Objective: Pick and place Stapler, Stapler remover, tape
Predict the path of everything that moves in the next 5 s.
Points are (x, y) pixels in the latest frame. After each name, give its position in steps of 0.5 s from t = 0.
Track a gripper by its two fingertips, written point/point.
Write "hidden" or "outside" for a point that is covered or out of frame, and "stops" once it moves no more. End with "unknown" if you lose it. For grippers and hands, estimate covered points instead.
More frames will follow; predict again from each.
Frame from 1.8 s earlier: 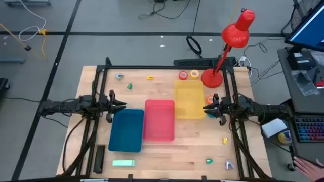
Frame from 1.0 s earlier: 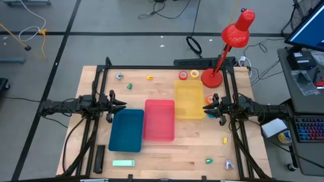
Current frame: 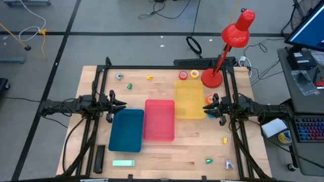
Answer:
robot's left gripper: (127, 105)/(127, 107) (127, 105)/(127, 107) (127, 104)/(127, 106) (124, 100)/(123, 102) (117, 101)/(115, 103) (130, 107)/(129, 108) (115, 114)/(117, 115) (96, 127)/(98, 128) (97, 128)/(100, 129) (99, 137)/(102, 138) (93, 151)/(96, 152)
robot's right gripper: (203, 112)/(202, 110) (205, 110)/(204, 108) (205, 104)/(204, 102) stops

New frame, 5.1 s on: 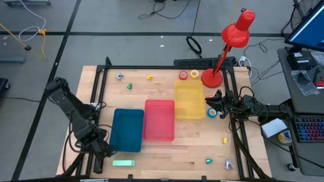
black stapler: (99, 159) (99, 159) (99, 159) (99, 159) (99, 159) (99, 159) (98, 159) (95, 160) (93, 160) (93, 158) (104, 152)
robot's left gripper: (94, 153)/(97, 154) (93, 156)/(101, 159) (91, 159)/(100, 162) (93, 163)/(101, 166) (92, 163)/(100, 166) (92, 163)/(99, 166) (94, 164)/(98, 165) (94, 163)/(99, 164) (84, 163)/(89, 165) (88, 159)/(93, 160) (97, 159)/(101, 160)

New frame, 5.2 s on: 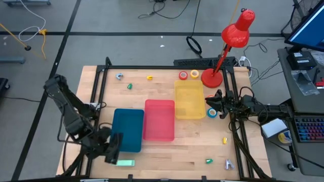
black stapler: (114, 148) (133, 133) (149, 125) (147, 120) (145, 113) (148, 116) (147, 116) (147, 116) (147, 116) (149, 116) (154, 114)
robot's left gripper: (109, 153)/(112, 154) (129, 137)/(133, 138) (142, 129)/(145, 131) (140, 124)/(142, 126) (138, 115)/(140, 119) (139, 118)/(141, 122) (138, 119)/(140, 123) (138, 118)/(140, 122) (138, 118)/(140, 122) (139, 117)/(141, 121) (141, 117)/(143, 122)
robot's right gripper: (205, 102)/(204, 100) (203, 102)/(202, 100) (184, 107)/(183, 104) (168, 109)/(167, 105) (159, 104)/(158, 95) (157, 105)/(156, 95) (153, 112)/(151, 102) (149, 115)/(147, 105) (149, 115)/(147, 105) (150, 115)/(148, 106) (152, 114)/(151, 104)

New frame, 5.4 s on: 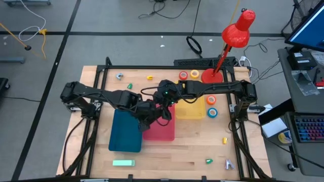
black stapler: (157, 112) (160, 110) (161, 110) (161, 110) (164, 105) (171, 94) (180, 86) (193, 89) (193, 93) (192, 96) (194, 93)
robot's left gripper: (147, 115)/(148, 119) (149, 114)/(150, 118) (149, 114)/(150, 118) (149, 114)/(150, 118) (146, 112)/(148, 121) (142, 111)/(145, 121) (145, 110)/(148, 121) (148, 108)/(151, 118) (149, 106)/(153, 116) (149, 104)/(152, 114) (147, 107)/(149, 117)
robot's right gripper: (154, 115)/(153, 105) (158, 115)/(157, 106) (158, 114)/(158, 108) (159, 114)/(158, 110) (160, 112)/(160, 108) (171, 99)/(173, 95) (183, 83)/(186, 80) (194, 90)/(198, 89) (193, 92)/(197, 92) (192, 93)/(196, 93) (194, 91)/(198, 91)

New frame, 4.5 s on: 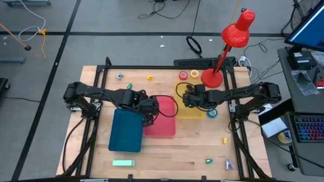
robot's left gripper: (149, 104)/(152, 114) (147, 107)/(149, 117) (140, 111)/(142, 120) (140, 112)/(141, 121) (140, 112)/(141, 121) (139, 116)/(139, 125) (137, 123)/(137, 131) (133, 144)/(135, 151) (115, 156)/(120, 165) (112, 161)/(115, 172) (117, 154)/(119, 165)
robot's right gripper: (192, 93)/(196, 93) (194, 91)/(198, 91) (193, 92)/(197, 92) (193, 93)/(197, 93) (191, 96)/(197, 96) (189, 93)/(194, 93) (195, 93)/(195, 93) (200, 95)/(200, 95) stops

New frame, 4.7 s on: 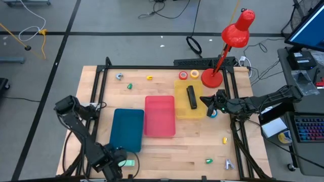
mint green stapler: (124, 163) (124, 163) (124, 163) (124, 163) (124, 165) (128, 167) (138, 160) (154, 143) (165, 127) (166, 123) (167, 119)
robot's left gripper: (115, 158)/(118, 168) (117, 154)/(119, 165) (119, 159)/(119, 170) (118, 160)/(119, 171) (117, 163)/(118, 169) (119, 173)/(119, 178) (133, 165)/(134, 170) (148, 143)/(148, 148) (159, 126)/(159, 131) (160, 122)/(160, 127) (161, 119)/(161, 124)
robot's right gripper: (200, 97)/(200, 97) (200, 97)/(200, 97) (200, 97)/(200, 97) (200, 97)/(200, 97) (200, 97)/(200, 97) (200, 97)/(200, 97) (200, 97)/(200, 97) (194, 109)/(194, 109) (183, 115)/(183, 115) (177, 117)/(177, 110) (175, 121)/(175, 110)

